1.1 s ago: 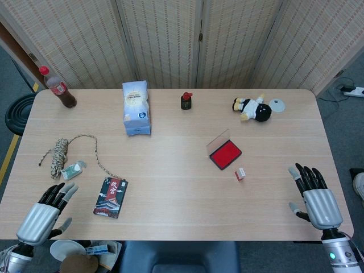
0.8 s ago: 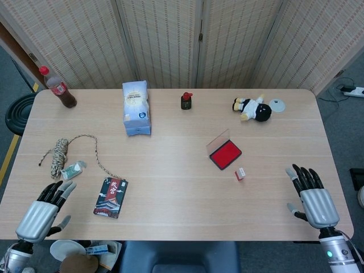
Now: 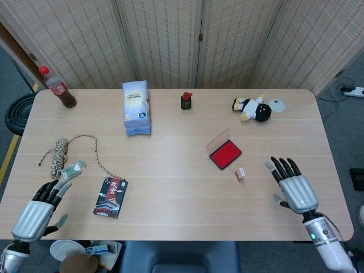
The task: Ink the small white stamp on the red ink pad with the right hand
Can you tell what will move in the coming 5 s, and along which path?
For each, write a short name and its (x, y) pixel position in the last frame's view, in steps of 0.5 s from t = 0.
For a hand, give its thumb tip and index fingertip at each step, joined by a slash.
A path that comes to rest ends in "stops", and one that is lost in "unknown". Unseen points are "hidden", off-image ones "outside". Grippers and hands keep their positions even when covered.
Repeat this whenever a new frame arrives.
small white stamp: (240, 174) (240, 174) (240, 174) (240, 174) (240, 174) (240, 174) (240, 175) (241, 175) (239, 169) (237, 164) (233, 161)
left robot hand: (66, 215)/(71, 183) (65, 215)/(69, 182) (62, 214)/(66, 180) (63, 213)/(67, 180) (61, 214)/(65, 180) (61, 213)/(63, 180) (60, 214)/(62, 181) (60, 215)/(62, 181) (60, 215)/(62, 181) (58, 215)/(59, 181) (56, 215)/(57, 180)
right robot hand: (274, 195)/(266, 163) (260, 189)/(252, 162) (250, 181)/(245, 158) (247, 181)/(241, 158) (247, 183)/(239, 161) (247, 183)/(239, 164) (244, 183)/(239, 169) (242, 180)/(239, 170) (240, 175)/(237, 164) (238, 170)/(235, 159) (234, 167)/(231, 155)

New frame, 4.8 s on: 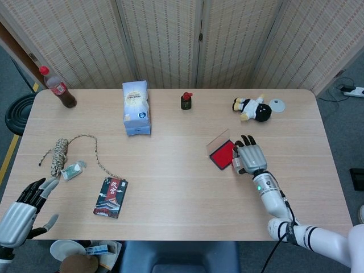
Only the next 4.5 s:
small white stamp: (236, 163) (229, 158) (228, 155) (225, 155) (230, 156) (238, 173) (238, 177) stops
left robot hand: (57, 215)/(58, 180) (55, 214)/(56, 179) (53, 213)/(55, 177) (50, 212)/(49, 177) (55, 212)/(56, 177) stops
right robot hand: (237, 168)/(234, 158) (229, 164)/(227, 152) (228, 162)/(227, 150) (225, 162)/(224, 150) (230, 163)/(229, 150) (238, 180)/(237, 167) (238, 184)/(237, 171) (240, 185)/(238, 171) (241, 185)/(238, 167) (243, 185)/(238, 160)

